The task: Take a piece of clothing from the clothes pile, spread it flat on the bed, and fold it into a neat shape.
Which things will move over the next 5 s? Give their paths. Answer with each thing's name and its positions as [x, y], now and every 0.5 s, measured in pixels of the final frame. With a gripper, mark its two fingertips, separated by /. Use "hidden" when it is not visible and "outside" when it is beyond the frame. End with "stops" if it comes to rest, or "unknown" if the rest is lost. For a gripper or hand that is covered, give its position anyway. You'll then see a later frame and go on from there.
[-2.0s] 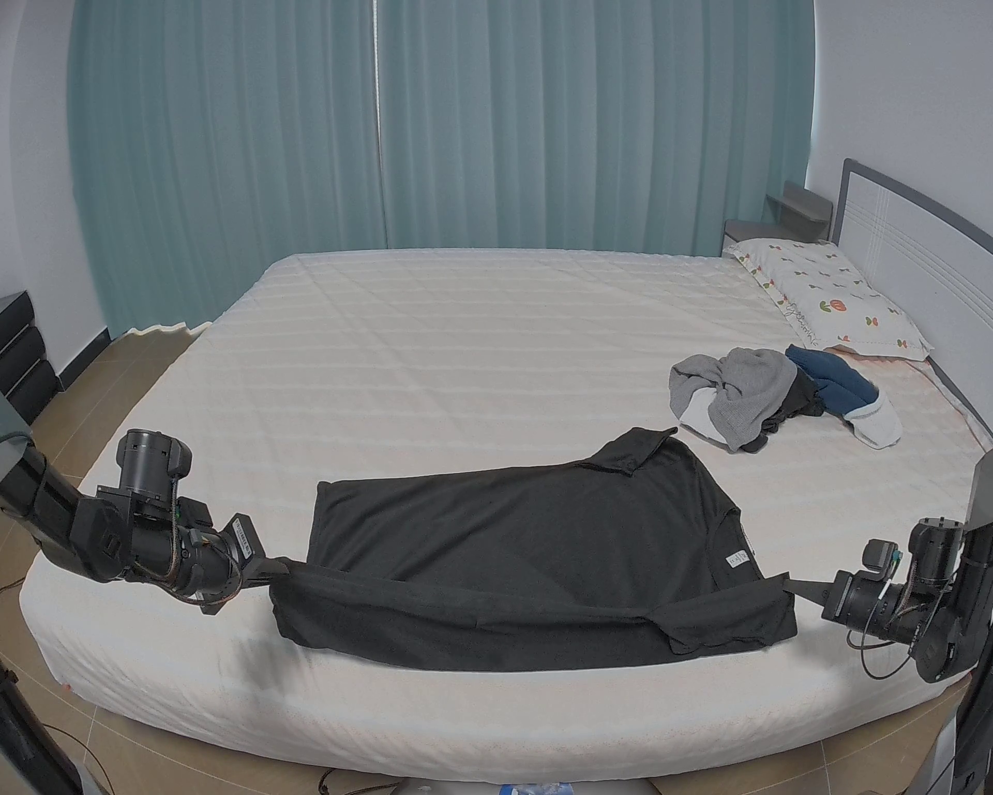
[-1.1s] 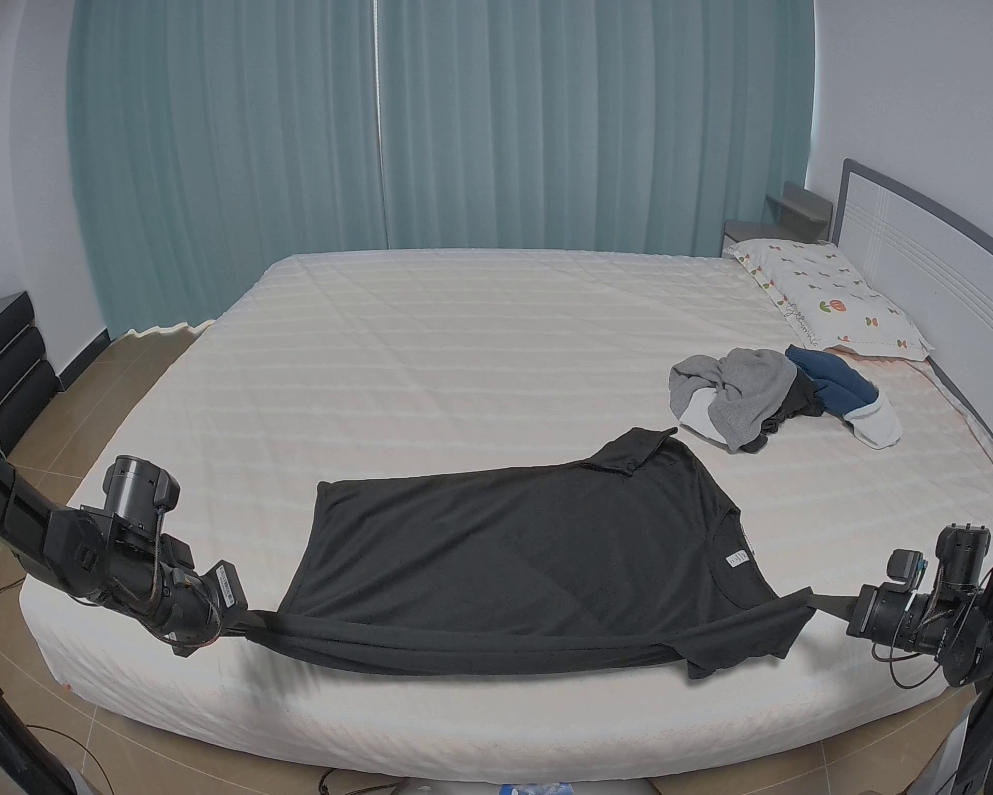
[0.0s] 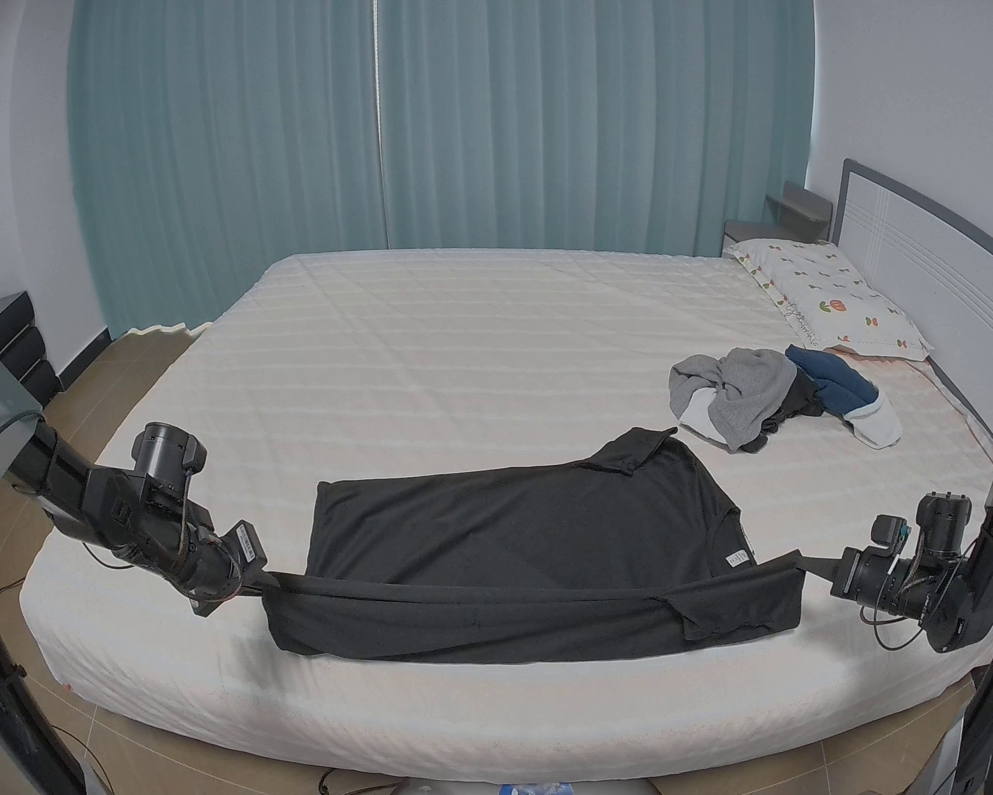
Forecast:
black T-shirt: [548, 562] [546, 562] [545, 561] [545, 561] [545, 561] [545, 561] [545, 561] [542, 561] [532, 563] [527, 572] [526, 575]
robot's left gripper: [273, 591]/[276, 588] [279, 574]/[283, 572] [285, 574]/[289, 571] [295, 574]/[298, 572] [307, 574]/[311, 572] [309, 574]/[312, 571] [290, 589]/[334, 552] [290, 597]/[337, 549] [289, 588]/[334, 535] [278, 573]/[321, 519] [272, 537]/[311, 481]
robot's right gripper: [802, 555]/[804, 556] [779, 540]/[781, 540] [776, 534]/[778, 535] [760, 529]/[762, 529] [748, 531]/[750, 532] [739, 533]/[741, 534] [724, 529]/[752, 542] [733, 512]/[759, 538] [733, 515]/[759, 542] [732, 517]/[758, 544] [727, 521]/[753, 547]

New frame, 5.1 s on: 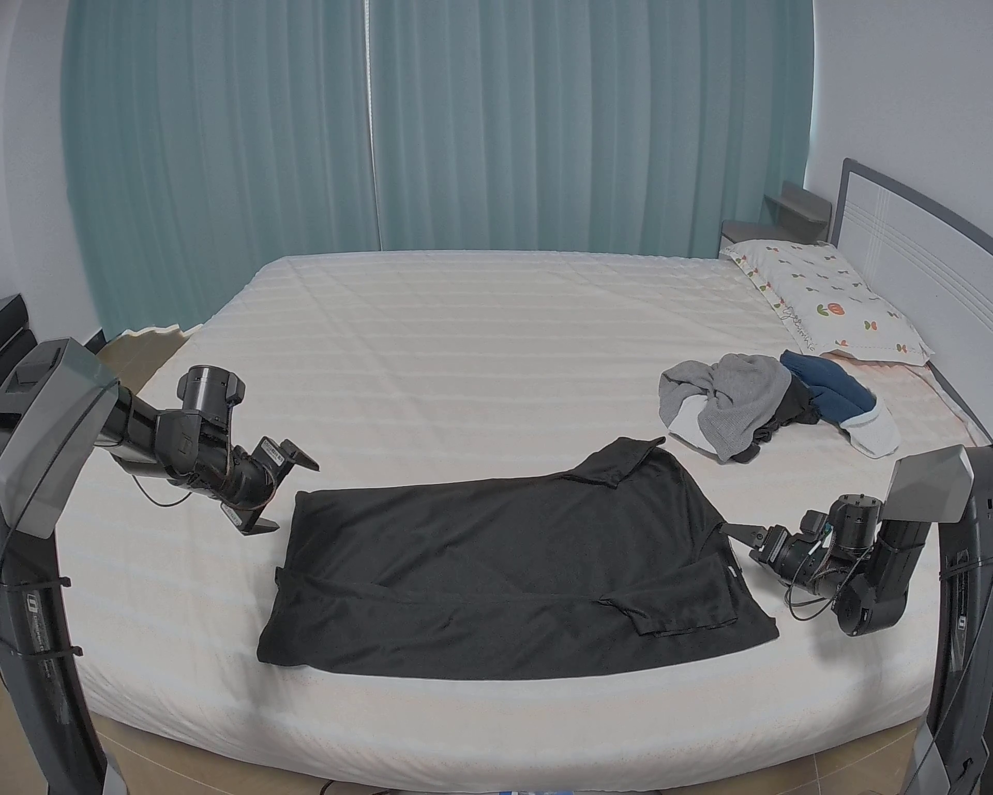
robot's left gripper: [276, 526]/[314, 471] [298, 490]/[334, 442] [294, 498]/[328, 454] [295, 507]/[331, 468] [309, 492]/[311, 489] [302, 482]/[304, 479] [302, 490]/[304, 487] [302, 490]/[304, 487] [301, 484]/[303, 481] [290, 476]/[291, 473] [283, 466]/[284, 463]
robot's right gripper: [726, 522]/[752, 548] [722, 527]/[748, 552] [719, 529]/[746, 555] [719, 530]/[746, 555] [724, 513]/[754, 539] [682, 470]/[722, 493] [660, 452]/[705, 466] [663, 450]/[696, 461] [686, 455]/[688, 456] [698, 432]/[700, 434] [698, 446]/[700, 448]

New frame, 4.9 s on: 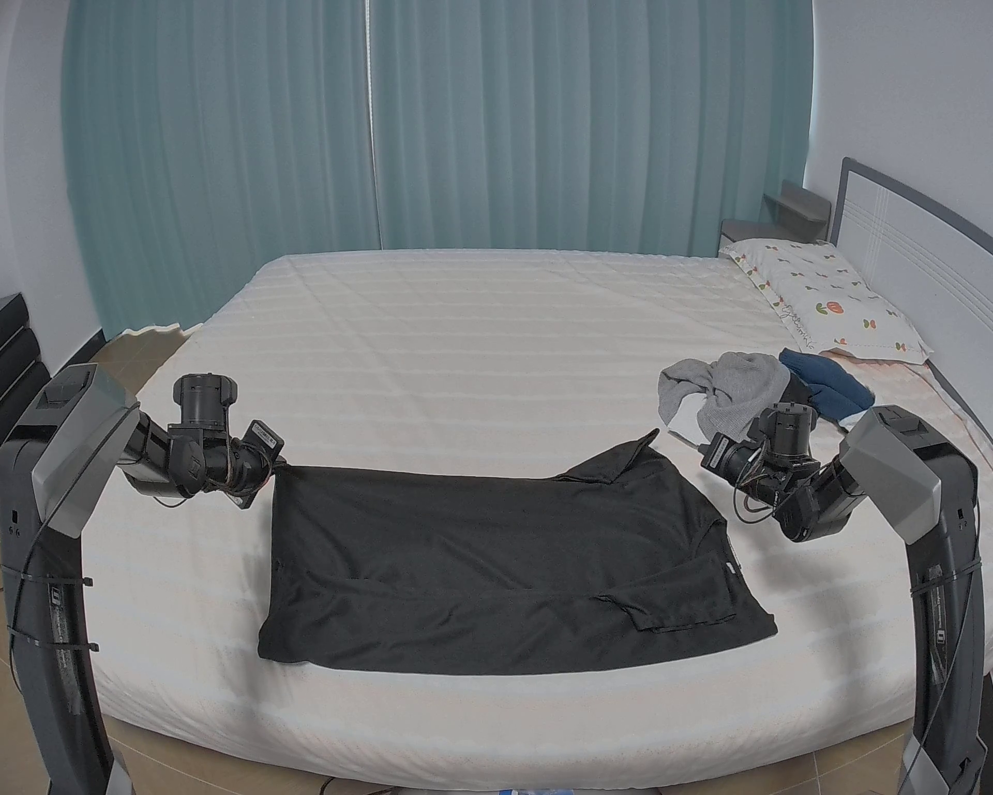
robot's left gripper: [283, 467]/[284, 463] [284, 469]/[286, 466] [288, 478]/[289, 475] [288, 480]/[290, 476] [287, 478]/[289, 475] [280, 465]/[282, 461] [279, 460]/[281, 457] [278, 471]/[280, 468] [281, 487]/[283, 485] [274, 457]/[276, 454] [273, 468]/[275, 465]
robot's right gripper: [703, 442]/[705, 444] [668, 432]/[707, 454] [654, 443]/[694, 465] [672, 459]/[676, 461] [685, 450]/[687, 451] [700, 425]/[702, 426] [707, 430]/[709, 432] [707, 446]/[709, 448] [710, 456]/[712, 457] [702, 448]/[704, 450] [704, 460]/[706, 461]

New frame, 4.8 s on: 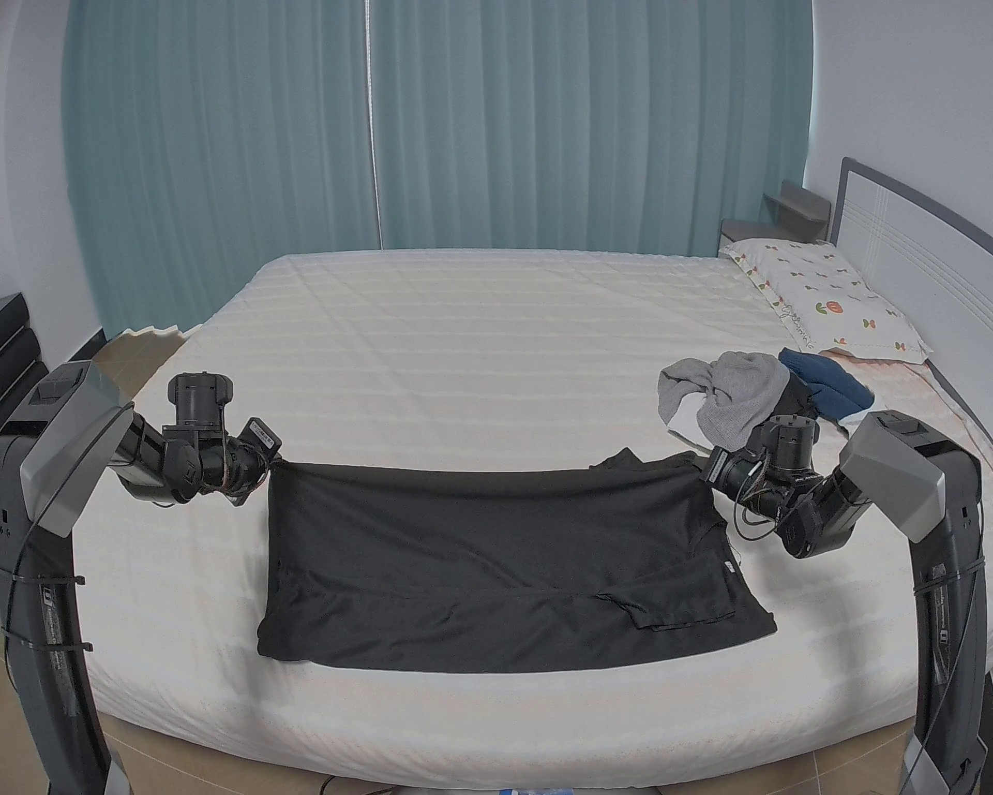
black T-shirt: [511, 562] [512, 571] [518, 584] [522, 592] stops
robot's left gripper: [276, 462]/[278, 459] [271, 483]/[273, 480] [270, 507]/[273, 505] [268, 556]/[271, 554] [252, 594]/[287, 573] [238, 580]/[286, 543] [268, 555]/[311, 513] [291, 549]/[307, 534] [281, 539]/[283, 537] stops
robot's right gripper: [701, 454]/[703, 455] [707, 468]/[709, 469] [719, 489]/[721, 490] [731, 537]/[733, 538] [731, 562]/[734, 562] [725, 511]/[761, 531] [711, 492]/[739, 529] [705, 503]/[734, 539] [704, 505]/[733, 540] [699, 502]/[728, 537] [719, 511]/[720, 513]

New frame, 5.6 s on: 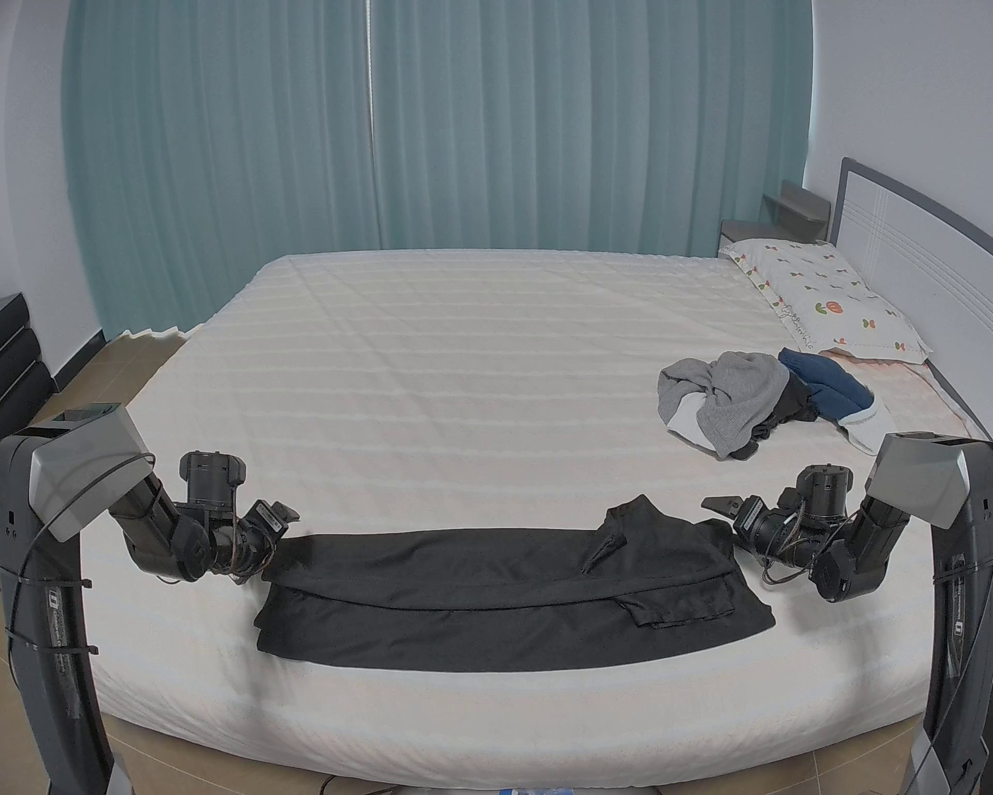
robot's left gripper: [259, 562]/[295, 518] [269, 546]/[302, 489] [278, 560]/[319, 510] [260, 539]/[301, 487] [298, 562]/[341, 516] [253, 555]/[295, 510] [281, 581]/[328, 546] [279, 606]/[331, 583] [290, 606]/[296, 604] [273, 605]/[276, 604] [260, 612]/[298, 602]

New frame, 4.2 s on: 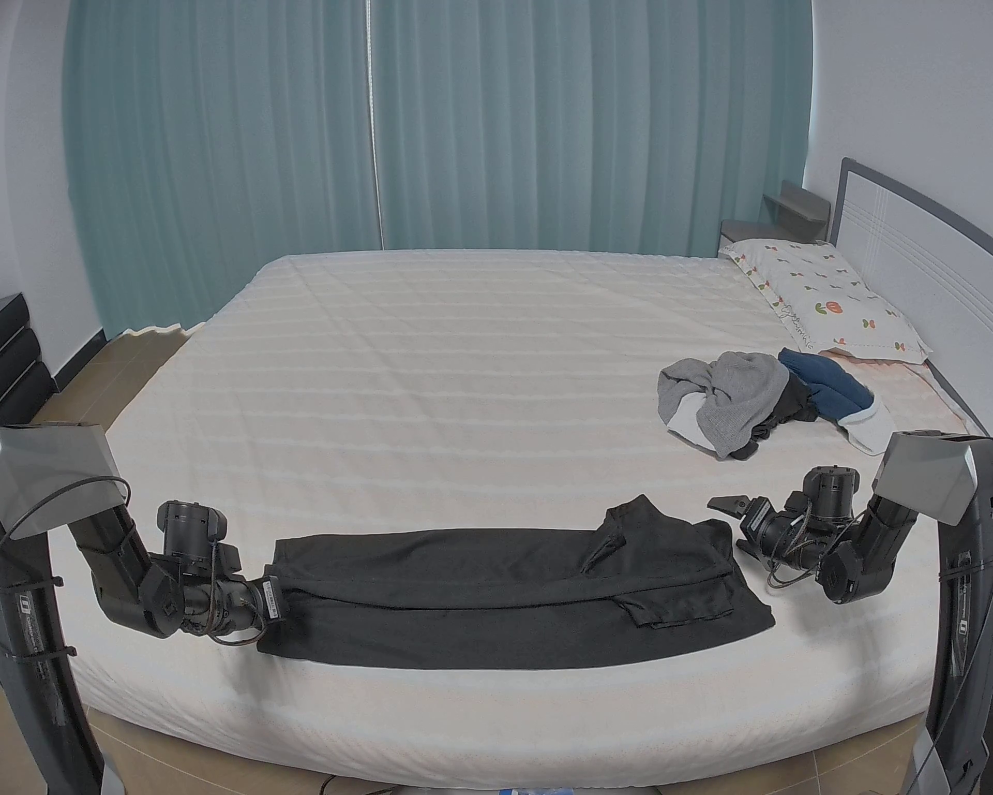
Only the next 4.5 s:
robot's left gripper: [282, 607]/[285, 606] [273, 606]/[276, 605] [258, 611]/[310, 588] [252, 587]/[288, 548] stops
robot's right gripper: [713, 497]/[739, 536] [714, 496]/[740, 536] [688, 477]/[721, 518] [583, 493]/[634, 526] [568, 522]/[624, 546] [545, 477]/[595, 511] [580, 471]/[631, 502] [660, 494]/[711, 512] [658, 502]/[707, 519] [654, 521]/[702, 533]

